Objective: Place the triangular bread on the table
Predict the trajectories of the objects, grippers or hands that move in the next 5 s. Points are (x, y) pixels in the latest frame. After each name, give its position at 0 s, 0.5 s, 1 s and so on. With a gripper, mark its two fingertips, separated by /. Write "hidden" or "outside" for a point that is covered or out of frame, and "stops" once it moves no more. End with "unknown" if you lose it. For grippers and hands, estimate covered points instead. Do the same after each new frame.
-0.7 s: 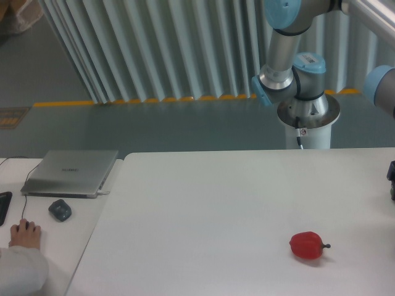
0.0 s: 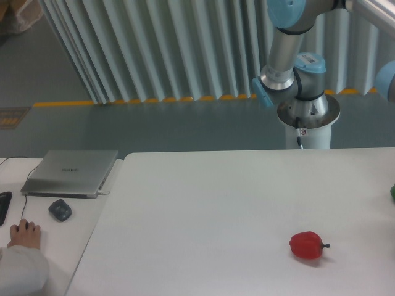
triangular bread: hidden hidden hidden hidden hidden hidden hidden (387, 225) (375, 232) (367, 238) (367, 238)
gripper: outside outside outside outside outside outside outside (386, 222)/(386, 222) (381, 234)/(354, 213) (390, 228)/(357, 208) outside

